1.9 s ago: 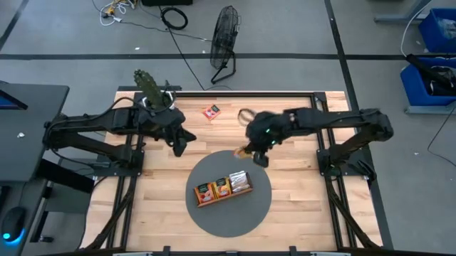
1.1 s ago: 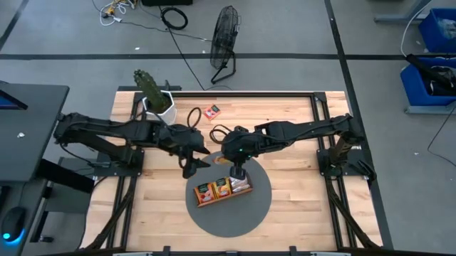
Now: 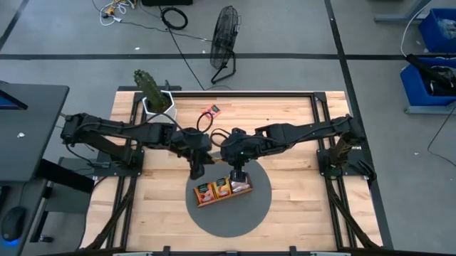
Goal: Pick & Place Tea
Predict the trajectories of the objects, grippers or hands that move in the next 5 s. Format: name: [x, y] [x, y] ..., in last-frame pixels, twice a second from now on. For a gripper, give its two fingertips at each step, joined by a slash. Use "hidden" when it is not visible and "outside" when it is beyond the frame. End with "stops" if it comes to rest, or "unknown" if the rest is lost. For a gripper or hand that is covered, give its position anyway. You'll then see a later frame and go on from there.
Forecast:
yellow tea packet: [222, 159] [217, 144] [219, 136] [219, 136] [219, 138] [218, 154] [215, 169] hidden hidden hidden hidden
robot's left gripper: [214, 161]/[214, 162] [216, 147]/[216, 147] [215, 139]/[215, 139] [215, 139]/[215, 139] [210, 137]/[210, 142] [187, 127]/[187, 132] [176, 124]/[177, 129] stops
robot's right gripper: [223, 161]/[223, 160] [229, 141]/[231, 133] [226, 136]/[228, 124] [221, 138]/[222, 131] [222, 134]/[222, 134] [221, 147]/[221, 146] [217, 172]/[217, 172] [222, 187]/[222, 187] [222, 189]/[222, 189] [222, 190]/[222, 189] [225, 192]/[225, 185]

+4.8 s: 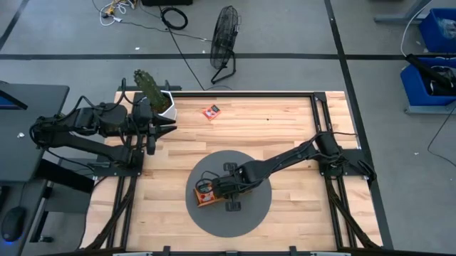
robot's left gripper: [176, 122]/[177, 127] [177, 122]/[178, 127] [196, 132]/[197, 137] [199, 134]/[201, 138] [208, 120]/[210, 124] [209, 110]/[214, 119] [209, 113]/[214, 121] [208, 114]/[212, 122] [208, 113]/[212, 121] [207, 118]/[210, 124] [208, 124]/[209, 124]
robot's right gripper: [223, 192]/[223, 188] [223, 187]/[223, 178] [221, 162]/[223, 154] [241, 133]/[243, 126] [247, 129]/[250, 122] [258, 124]/[261, 118] [261, 124]/[264, 118] [261, 124]/[264, 118] [261, 122]/[265, 116] stops

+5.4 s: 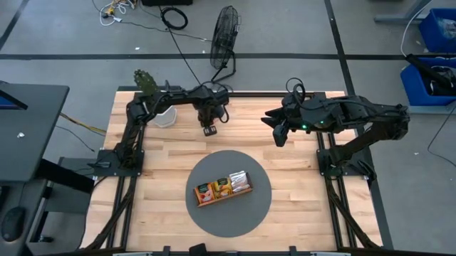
red tea packet: hidden hidden hidden hidden hidden [226, 108] [232, 119] [234, 125] [232, 122] [232, 122] [238, 131]
robot's left gripper: [205, 128]/[205, 128] [216, 116]/[218, 122] [212, 118]/[215, 125] [211, 122]/[212, 122] [215, 120]/[215, 120] [222, 110]/[222, 110] [228, 122]/[228, 122] [229, 127]/[229, 127] [228, 124]/[228, 124] [228, 123]/[228, 125] [222, 121]/[223, 127]
robot's right gripper: [261, 119]/[265, 114] [261, 120]/[265, 114] [261, 120]/[265, 114] [261, 120]/[265, 114] [264, 108]/[270, 104] [273, 106]/[280, 105] [248, 115]/[254, 113] [239, 120]/[245, 119] [232, 125]/[237, 123] [234, 123]/[234, 123] [245, 127]/[245, 127]

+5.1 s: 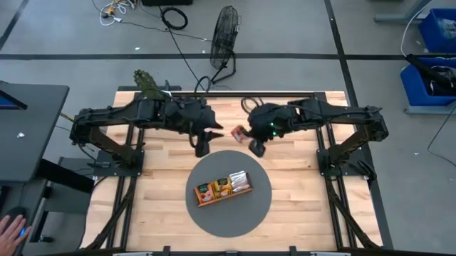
red tea packet: [239, 133] [238, 144] [237, 149] [234, 152] [227, 157] [220, 163] [212, 172] [205, 184] [202, 188] [203, 190] [204, 191]
robot's left gripper: [222, 126]/[223, 133] [230, 131]/[230, 142] [238, 136]/[237, 147] [238, 144]/[238, 144] [231, 137]/[231, 137] [219, 145]/[220, 145] [212, 164]/[212, 164] [206, 180]/[206, 180] [196, 184]/[196, 185] [202, 190]/[202, 190] [203, 192]/[203, 192]
robot's right gripper: [246, 134]/[246, 134] [245, 144]/[245, 144] [243, 150]/[243, 150] [244, 150]/[244, 150] [248, 143]/[250, 135] [251, 136]/[254, 125] [249, 134]/[252, 123] [250, 130]/[254, 119] [250, 125]/[255, 114] [251, 120]/[256, 111] [251, 120]/[257, 110]

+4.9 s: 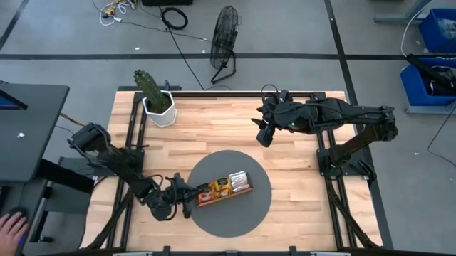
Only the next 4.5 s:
robot's left gripper: [203, 191]/[203, 191] [204, 193]/[205, 196] [204, 190]/[205, 195] [204, 172]/[204, 172] [206, 157]/[206, 157] [208, 144]/[208, 144] [197, 139]/[197, 139] [182, 135]/[182, 135] [173, 135]/[173, 135] [176, 137]/[176, 137]
robot's right gripper: [251, 120]/[257, 110] [251, 120]/[257, 110] [251, 120]/[256, 111] [233, 130]/[233, 130] [234, 147]/[234, 147] [259, 151]/[259, 151] [275, 147]/[275, 147] [283, 145]/[283, 145] [285, 147]/[285, 147] [285, 148]/[285, 148]

